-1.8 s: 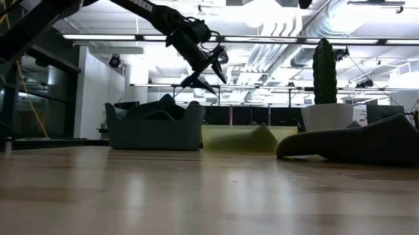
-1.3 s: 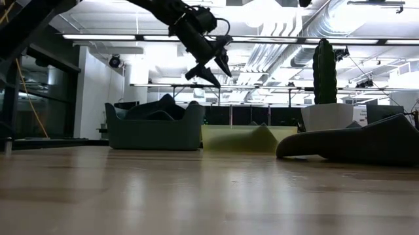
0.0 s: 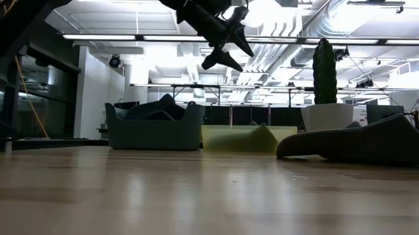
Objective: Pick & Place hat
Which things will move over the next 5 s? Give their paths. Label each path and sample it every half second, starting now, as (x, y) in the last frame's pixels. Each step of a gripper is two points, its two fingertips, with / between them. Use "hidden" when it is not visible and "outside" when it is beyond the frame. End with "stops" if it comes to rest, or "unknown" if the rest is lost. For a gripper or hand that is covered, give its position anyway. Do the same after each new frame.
robot's left gripper: (241, 69)/(251, 57) (218, 83)/(227, 72) (209, 99)/(216, 88) (220, 99)/(227, 86) (219, 99)/(227, 86) (218, 100)/(227, 86) (218, 99)/(226, 86) (218, 99)/(227, 85) (219, 99)/(228, 85) (224, 97)/(233, 83) (225, 96)/(234, 81)
robot's right gripper: outside (347, 29)/(347, 29) (371, 75)/(370, 78) (373, 83)/(370, 109) (355, 105)/(353, 119) (355, 139)/(352, 145) (367, 125)/(362, 140) (355, 133)/(348, 140) (368, 137)/(357, 139) (368, 136)/(356, 136) (368, 153)/(356, 146)

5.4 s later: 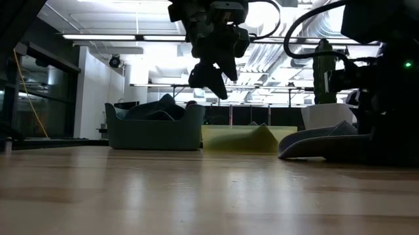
dark gray baseball cap: (359, 144) (356, 144) (351, 134) (337, 104) (318, 75) (306, 66) (299, 63) (290, 64) (285, 66) (285, 68) (284, 70)
robot's left gripper: (225, 96)/(234, 80) (225, 96)/(234, 80) (224, 97)/(233, 82) (224, 95)/(233, 79) (214, 84)/(222, 69) (185, 40)/(190, 24) outside outside outside (126, 33)/(123, 15) (124, 54)/(124, 39)
robot's right gripper: (373, 165)/(363, 156) (370, 164)/(366, 160) (367, 155)/(366, 155) (348, 106)/(348, 106) (325, 74)/(324, 73) (314, 64)/(314, 63) (308, 59)/(308, 58) (298, 63)/(297, 62) (292, 64)/(291, 64) (292, 65)/(292, 65) (292, 68)/(291, 67)

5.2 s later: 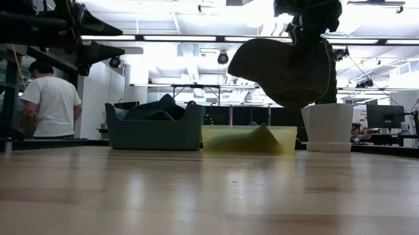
dark gray baseball cap: (284, 70) (284, 71) (276, 71) (266, 82) (257, 100) (247, 117) (245, 123) (249, 127) stops
robot's left gripper: (124, 51)/(124, 35) (123, 53)/(121, 37) (122, 58)/(120, 43) (118, 38)/(114, 23) (112, 27)/(106, 11) (113, 32)/(108, 16) (116, 50)/(112, 36) (114, 71)/(111, 60) stops
robot's right gripper: (291, 67)/(291, 67) (291, 67)/(290, 67) (284, 66)/(284, 66) (270, 70)/(270, 70) (256, 92)/(256, 92) (254, 115)/(254, 115) (254, 124)/(254, 124) (254, 124)/(253, 124) (259, 123)/(258, 123) (257, 98)/(256, 100) (256, 67)/(256, 68)

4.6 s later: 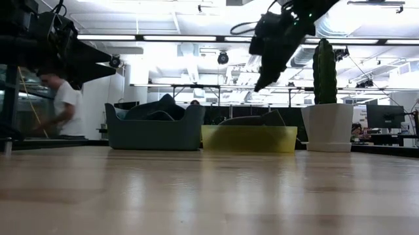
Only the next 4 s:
robot's right gripper: (255, 91)/(255, 93) (258, 65)/(258, 66) (271, 70)/(271, 70) (309, 56)/(309, 56) (324, 37)/(324, 37) (328, 40)/(328, 40) (338, 62)/(338, 62) (338, 66)/(338, 66) (319, 71)/(319, 71)

